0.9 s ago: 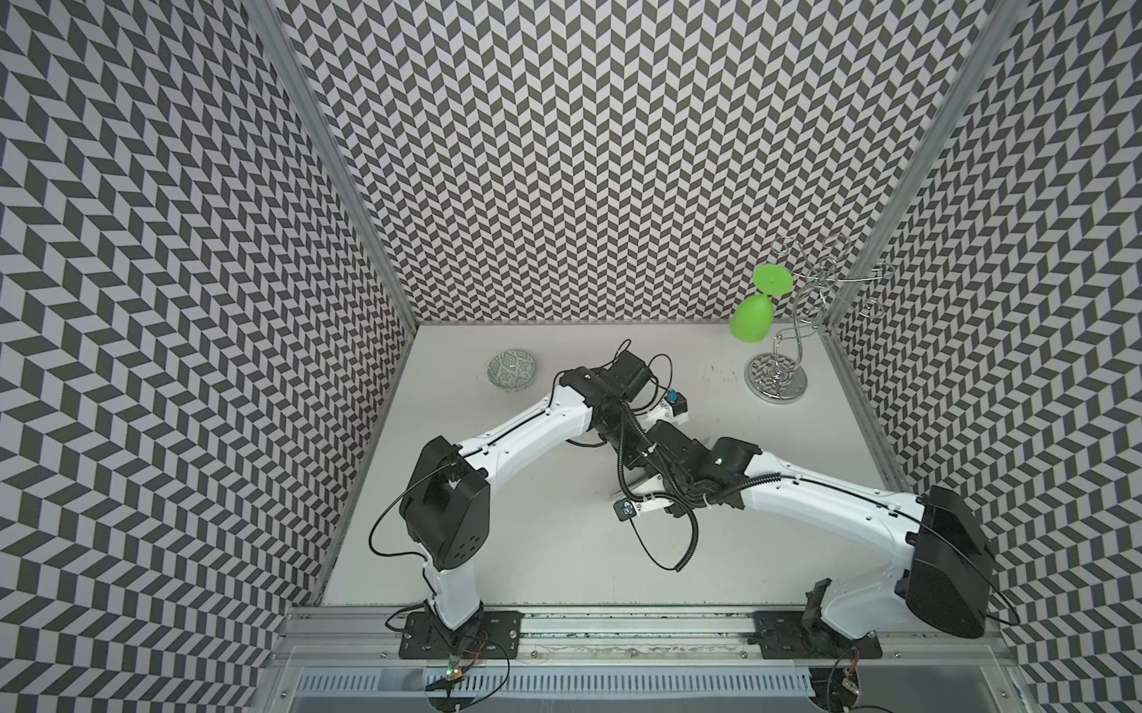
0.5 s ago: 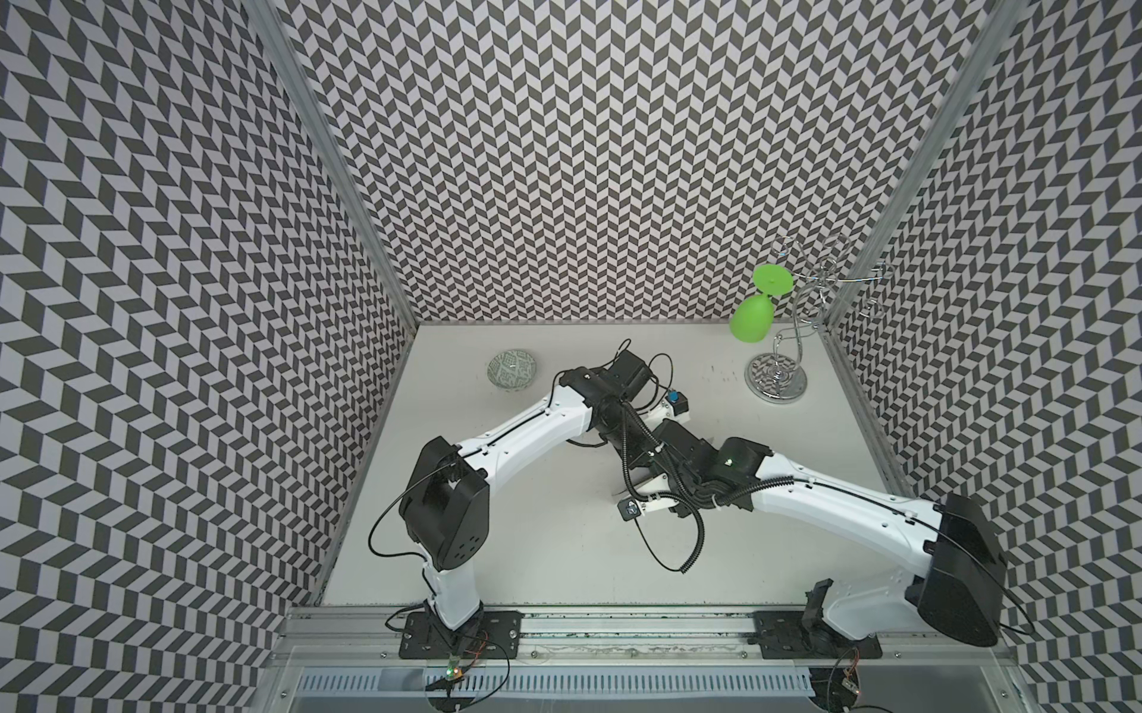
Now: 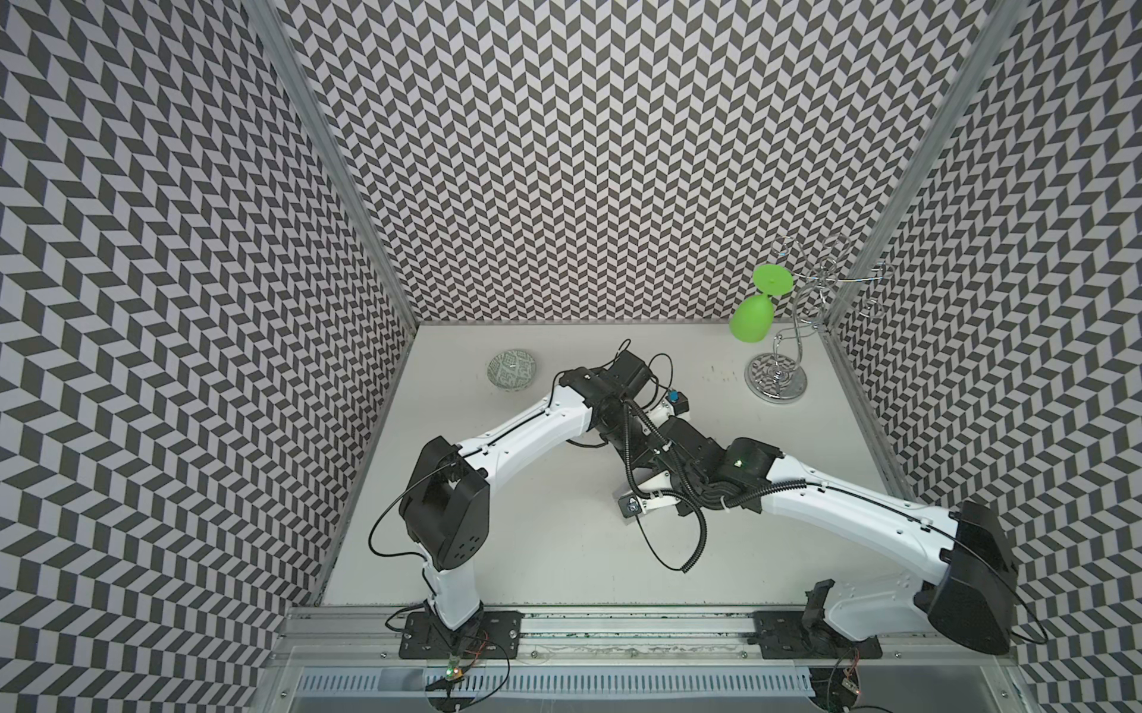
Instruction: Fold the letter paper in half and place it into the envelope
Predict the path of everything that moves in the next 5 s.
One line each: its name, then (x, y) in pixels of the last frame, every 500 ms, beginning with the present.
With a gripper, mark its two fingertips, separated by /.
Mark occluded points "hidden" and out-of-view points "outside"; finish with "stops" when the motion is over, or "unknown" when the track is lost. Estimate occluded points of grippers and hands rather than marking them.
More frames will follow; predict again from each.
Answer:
right gripper: (653, 476)/(657, 465) (653, 476)/(657, 465) (649, 479)/(652, 468) (646, 483)/(650, 472) (649, 486)/(653, 475) (654, 485)/(658, 474) (652, 483)/(655, 473) (648, 482)/(652, 471) (648, 480)/(652, 470) (656, 466)/(660, 455) (679, 446)/(680, 429)

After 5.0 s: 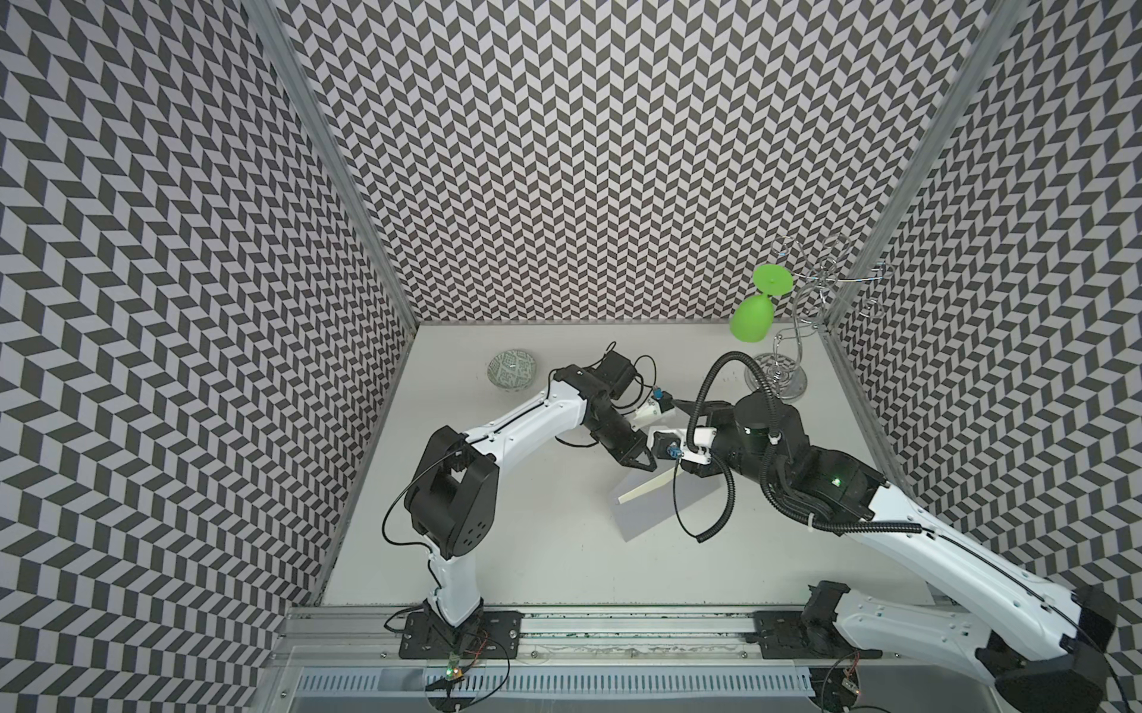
gray envelope: (662, 490) (644, 478) (634, 476) (631, 470) (631, 469) stops
cream letter paper: (657, 497) (642, 482) (632, 479) hidden hidden hidden hidden hidden hidden hidden hidden
left gripper: (649, 471)/(655, 465) (630, 456)/(636, 452) (618, 458)/(623, 454) (633, 464)/(638, 460) (644, 467)/(649, 463) (647, 467)/(653, 463) (648, 468)/(653, 463) (649, 469)/(654, 465) (652, 428)/(663, 420) (554, 404)/(555, 377) (498, 443)/(488, 414)
right gripper: (678, 446)/(680, 430) (688, 444)/(684, 428) (674, 483)/(674, 472) (659, 481)/(660, 473) (657, 477)/(659, 470) (672, 446)/(672, 436) (675, 444)/(675, 435) (669, 441)/(669, 432) (671, 398)/(663, 381) (717, 429)/(716, 401) (733, 444)/(734, 412)

